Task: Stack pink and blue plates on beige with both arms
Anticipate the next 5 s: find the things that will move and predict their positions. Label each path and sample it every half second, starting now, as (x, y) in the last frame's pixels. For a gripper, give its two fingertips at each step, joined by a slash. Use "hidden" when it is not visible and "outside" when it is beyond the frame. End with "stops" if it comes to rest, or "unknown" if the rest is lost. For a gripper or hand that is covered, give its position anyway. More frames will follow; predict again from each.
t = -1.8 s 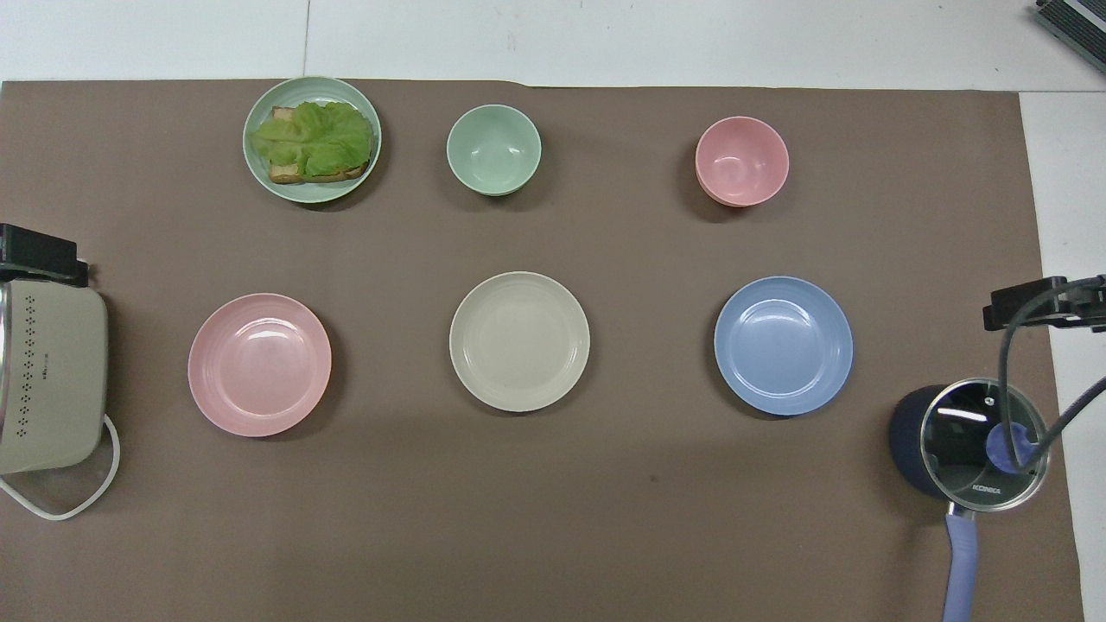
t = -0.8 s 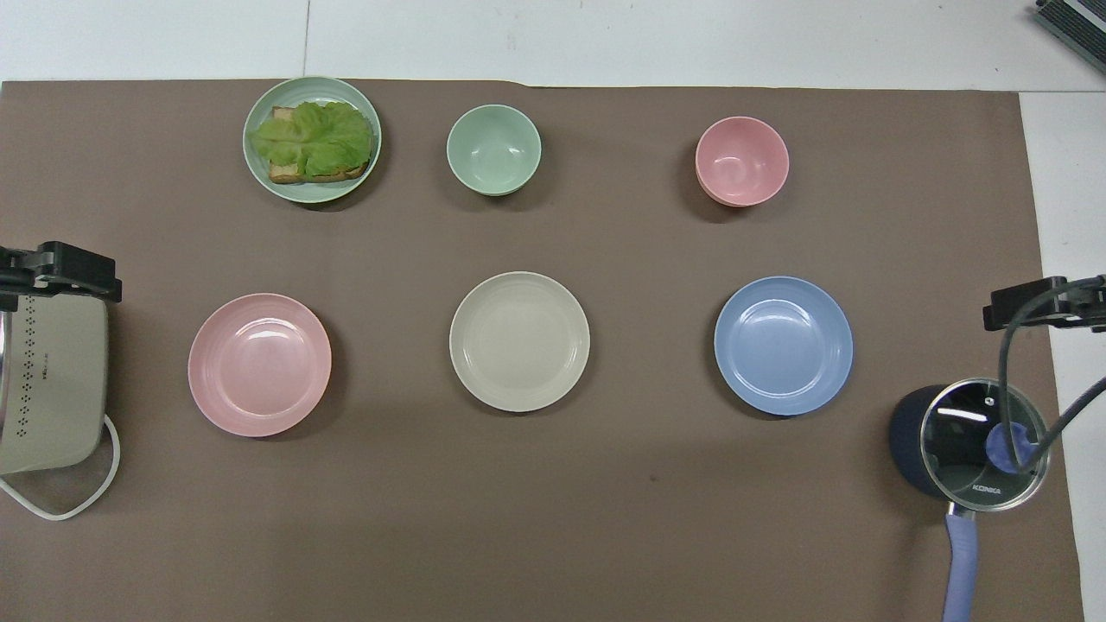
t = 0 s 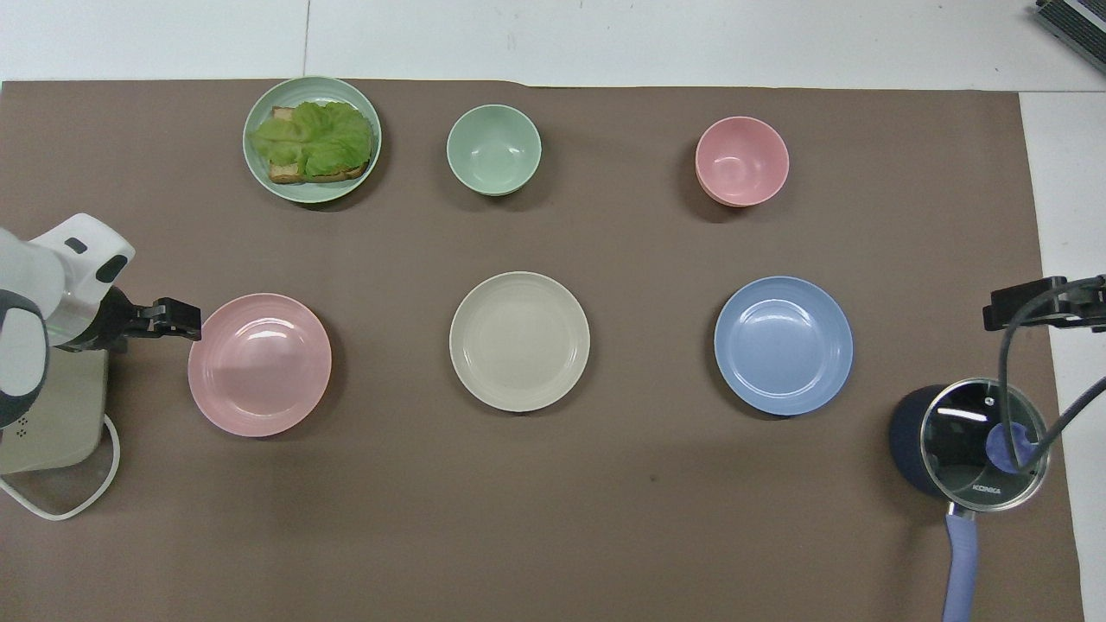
pink plate: (259, 365) (259, 365) (264, 363) (267, 358) (317, 341) (449, 331) (518, 342) stops
robot's left gripper: (211, 338)/(144, 350) (226, 364)/(166, 375) (205, 375)/(193, 377) (186, 363)/(183, 364) (258, 344)/(255, 345) (380, 343)/(377, 344) (460, 362)/(457, 363) (461, 359)/(458, 360) (471, 355)/(449, 361) (470, 335)/(416, 353) (347, 284)/(284, 300)

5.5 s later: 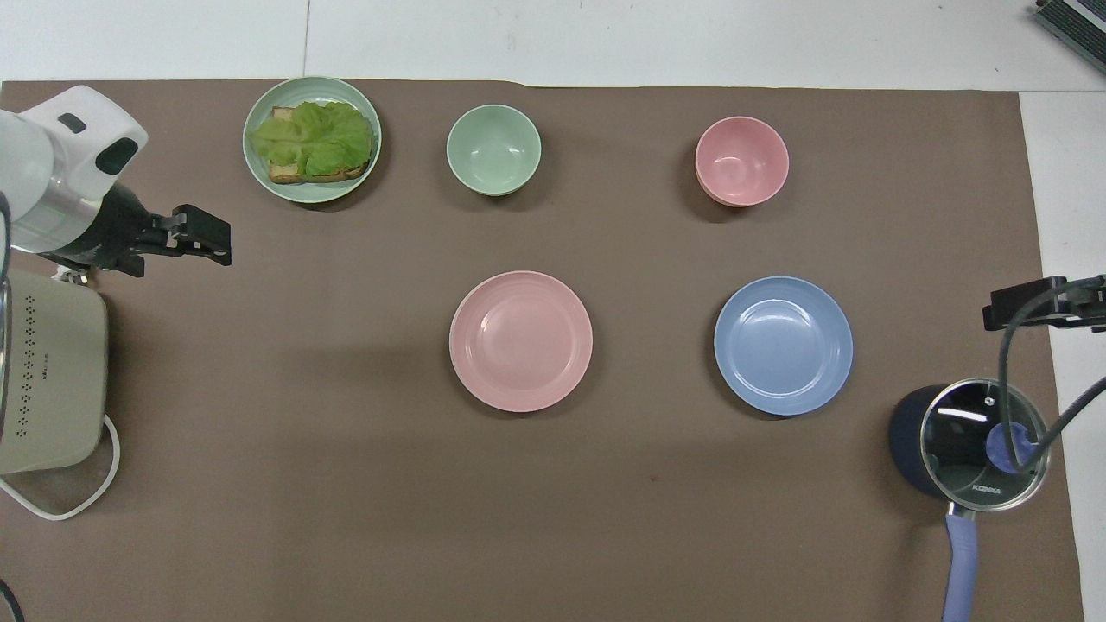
robot's left gripper: (203, 251)/(117, 262) (168, 245)/(76, 256) stops
robot's right gripper: (1093, 320)/(993, 318) (1093, 320)/(993, 318) (1093, 320)/(993, 318) (1093, 320)/(993, 318) (1093, 320)/(993, 318) (1086, 324)/(988, 323) (1081, 320)/(984, 319) (952, 289)/(877, 291) (884, 311)/(822, 315) (862, 333)/(814, 337) (844, 333)/(835, 334)

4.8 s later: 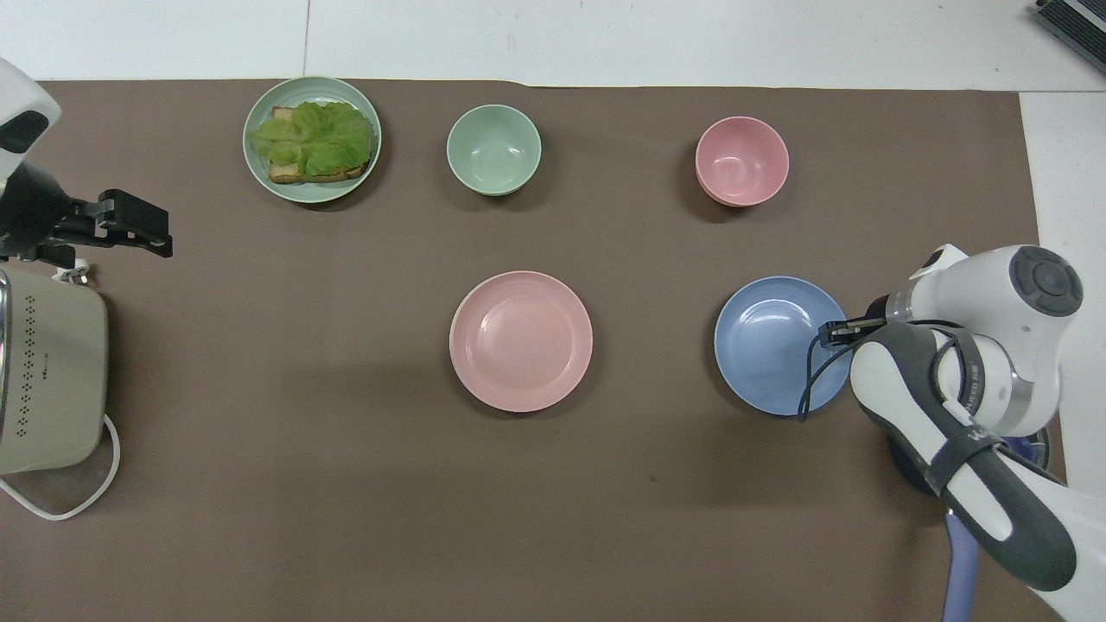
blue plate: (783, 346) (788, 332) (750, 323) (646, 328) (574, 330) (549, 335) (534, 341) (523, 343) stops
robot's right gripper: (845, 338)/(830, 339) (852, 320)/(848, 320) (831, 309)/(827, 310) (706, 321)/(701, 321) (630, 330)/(625, 330) (606, 336)/(602, 336) (587, 344)/(582, 344) (592, 337)/(588, 337) (604, 329)/(583, 329) (635, 311)/(573, 310) (749, 278)/(678, 274)

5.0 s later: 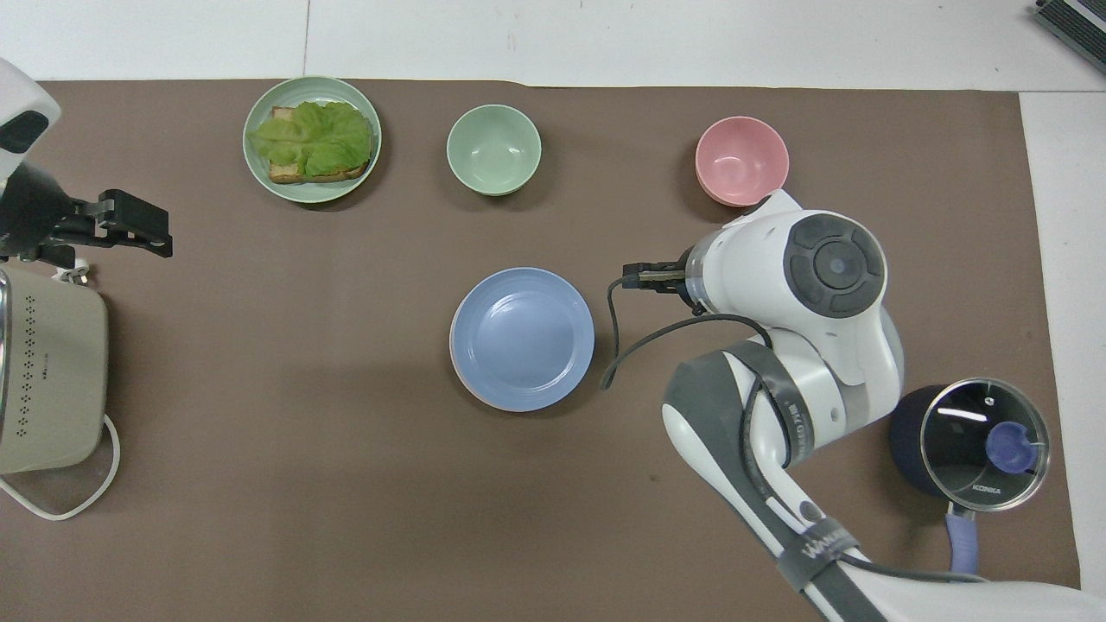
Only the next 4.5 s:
robot's right gripper: (746, 279)/(675, 275) (795, 276)/(714, 270) (864, 285)/(771, 275) (947, 286)/(849, 266) (1042, 311)/(943, 293) (1061, 319)/(964, 310) (1069, 313)/(970, 310) (1071, 312)/(973, 311) (1073, 319)/(975, 318) (1074, 322)/(975, 321)

